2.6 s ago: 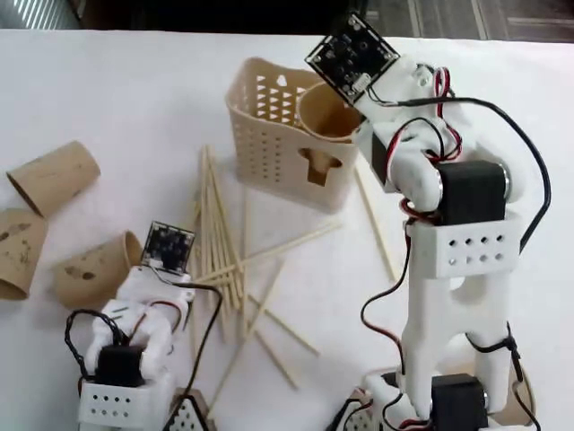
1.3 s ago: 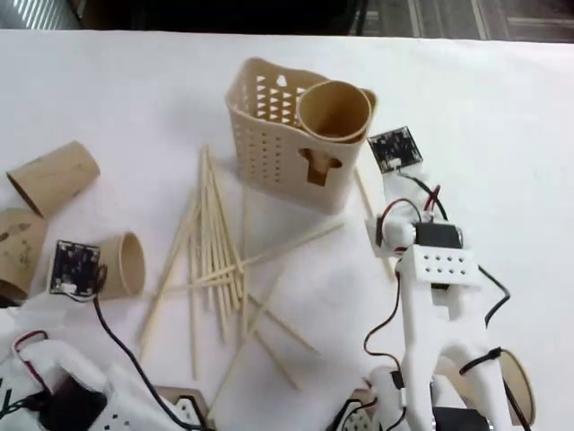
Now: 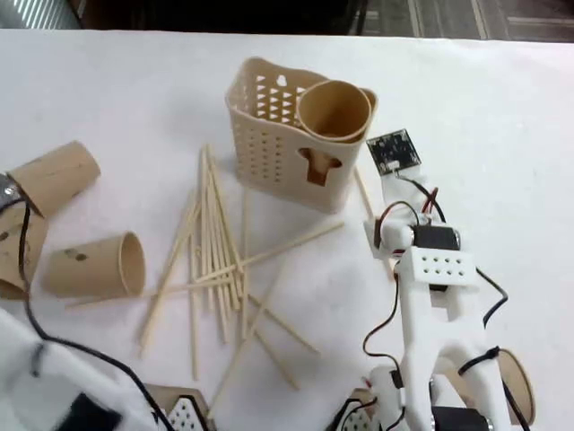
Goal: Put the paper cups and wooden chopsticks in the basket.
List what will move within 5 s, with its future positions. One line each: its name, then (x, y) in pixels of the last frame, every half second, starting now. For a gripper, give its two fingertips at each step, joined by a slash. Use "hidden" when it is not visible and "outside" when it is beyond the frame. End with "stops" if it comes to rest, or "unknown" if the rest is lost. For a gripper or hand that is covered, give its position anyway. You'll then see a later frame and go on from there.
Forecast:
brown paper cup: (16, 253) (16, 250) (15, 230) (2, 214) (65, 159) (172, 98) (288, 110) (324, 113) (340, 115) (339, 109) (338, 105)
left gripper: (0, 280)/(16, 277) (0, 287)/(11, 283) (0, 253)/(7, 253) (0, 232)/(0, 232) (51, 179)/(53, 180) (136, 126)/(142, 129) (252, 127)/(258, 132) (291, 121)/(297, 126) (310, 109)/(316, 114) (315, 92)/(322, 98) (306, 81)/(314, 89)
right gripper: (379, 246)/(409, 239) (379, 246)/(409, 239) (378, 250)/(408, 242) (378, 250)/(408, 242) (387, 248)/(417, 243) (401, 245)/(431, 244) stops

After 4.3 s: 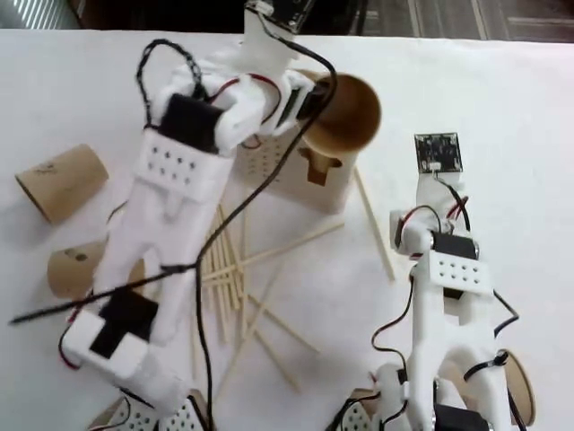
brown paper cup: (339, 114) (339, 101) (336, 111) (334, 117) stops
brown paper cup: (63, 183) (63, 183) (63, 183) (63, 183) (63, 183) (63, 183) (63, 183) (63, 183) (60, 178) (67, 180) (73, 167)
left gripper: (312, 96)/(318, 101) (319, 86)/(326, 92) (285, 73)/(296, 86) (199, 75)/(213, 92) (104, 124)/(122, 138) (42, 169)/(64, 179) (39, 194)/(62, 198) (59, 198)/(86, 198) (66, 194)/(95, 199) (42, 192)/(70, 194) (56, 183)/(76, 184)
right gripper: (404, 243)/(434, 243) (402, 242)/(432, 242) (402, 242)/(432, 242) (402, 242)/(432, 242) (398, 244)/(428, 243) (395, 246)/(426, 244) stops

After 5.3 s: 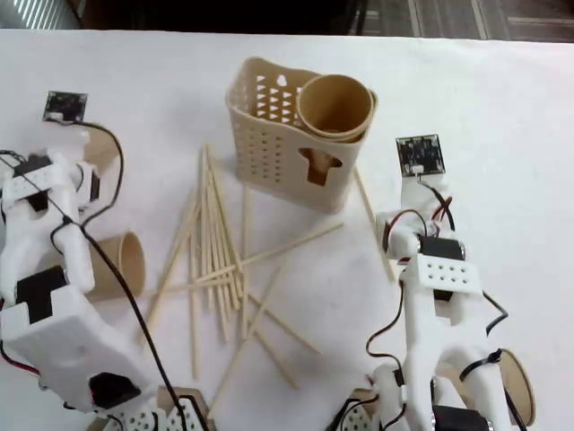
brown paper cup: (76, 159) (68, 118) (119, 54) (205, 71) (291, 88) (307, 87) (320, 86) (326, 87) (317, 72) (322, 83) (332, 101)
left gripper: (65, 178)/(79, 179) (72, 142)/(79, 144) (118, 90)/(126, 92) (197, 101)/(203, 105) (276, 111)/(281, 118) (288, 104)/(292, 111) (298, 91)/(313, 105) (311, 87)/(335, 108) (312, 86)/(328, 100) (312, 99)/(329, 114) (276, 99)/(297, 119)

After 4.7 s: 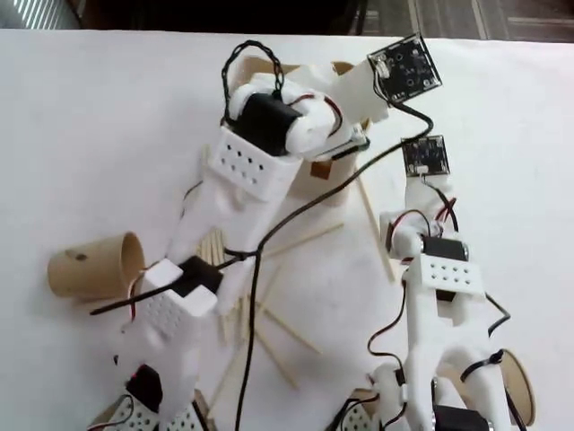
brown paper cup: (96, 266) (96, 266) (96, 266) (96, 266) (96, 266) (90, 272) (109, 256) (167, 160) (277, 91) (344, 75) (352, 87)
left gripper: (314, 108)/(336, 127) (250, 93)/(271, 113) (178, 138)/(203, 159) (103, 199)/(135, 220) (106, 229)/(139, 250) (106, 249)/(113, 254) (118, 229)/(126, 234) (174, 136)/(181, 142) (271, 72)/(278, 78) (332, 57)/(339, 63) (340, 65)/(347, 70)

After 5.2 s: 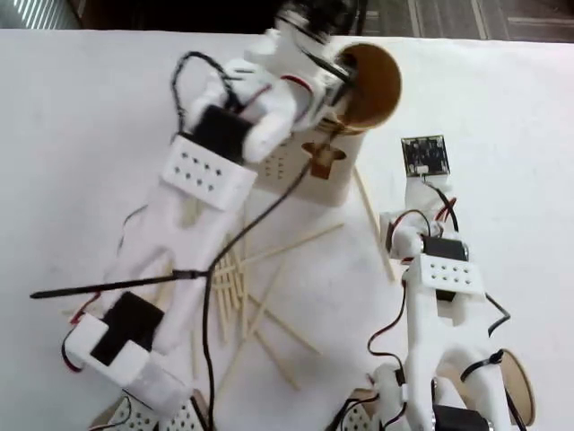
brown paper cup: (352, 92) (346, 95) (340, 98) stops
brown paper cup: (489, 386) (489, 386) (489, 386) (489, 386) (489, 386) (489, 386) (489, 386) (488, 386) (487, 385) (482, 380) (461, 359)
left gripper: (341, 66)/(348, 72) (279, 85)/(287, 90) (217, 104)/(227, 108) (172, 129)/(183, 133) (156, 159)/(167, 161) (145, 173)/(156, 176) (139, 180)/(149, 182) (135, 184)/(145, 186) stops
right gripper: (395, 247)/(425, 245) (395, 247)/(425, 244) (395, 246)/(425, 243) (414, 254)/(443, 249) (459, 283)/(489, 277) (488, 320)/(519, 316) (497, 346)/(529, 342) (501, 360)/(532, 357) (499, 359)/(525, 356) (495, 353)/(515, 350) (480, 329)/(488, 325)

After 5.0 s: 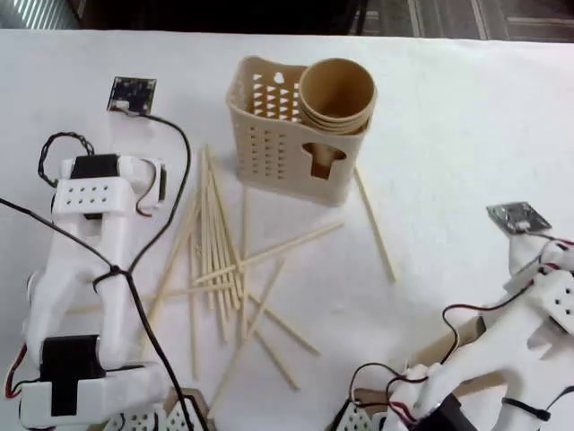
brown paper cup: (334, 111) (334, 111) (334, 111) (334, 111) (334, 111) (334, 111) (334, 111) (334, 111) (334, 111) (337, 98) (341, 81)
brown paper cup: (335, 105) (335, 105) (335, 105) (335, 105) (335, 105) (335, 105) (335, 105) (335, 105) (335, 105) (338, 91) (342, 74)
brown paper cup: (336, 100) (336, 100) (336, 100) (336, 100) (336, 100) (336, 100) (336, 100) (336, 100) (336, 100) (339, 86) (343, 68)
brown paper cup: (461, 359) (494, 259) (450, 125) (395, 50) (370, 57) (355, 72) (341, 88) (337, 92) (336, 92) (340, 78) (344, 60)
brown paper cup: (333, 118) (333, 118) (333, 118) (333, 118) (333, 118) (333, 118) (333, 118) (333, 118) (333, 118) (336, 104) (340, 88)
beige plastic basket: (299, 131) (299, 131) (299, 131) (299, 131) (299, 131) (299, 131) (299, 131) (299, 131) (299, 131) (301, 125) (304, 117)
left gripper: (135, 184)/(145, 186) (135, 186)/(146, 188) (134, 189)/(145, 191) (130, 189)/(141, 191) (130, 189)/(141, 191) (130, 189)/(141, 191) (130, 191)/(141, 193) (130, 191)/(141, 193) (122, 195)/(133, 196) stops
right gripper: (480, 329)/(488, 325) (486, 250)/(495, 245) (442, 143)/(451, 136) (387, 81)/(396, 73) (368, 84)/(377, 76) (356, 98)/(374, 83) (336, 115)/(370, 89) (398, 183)/(434, 165) (384, 237)/(417, 225) (375, 248)/(405, 237) (373, 249)/(400, 238)

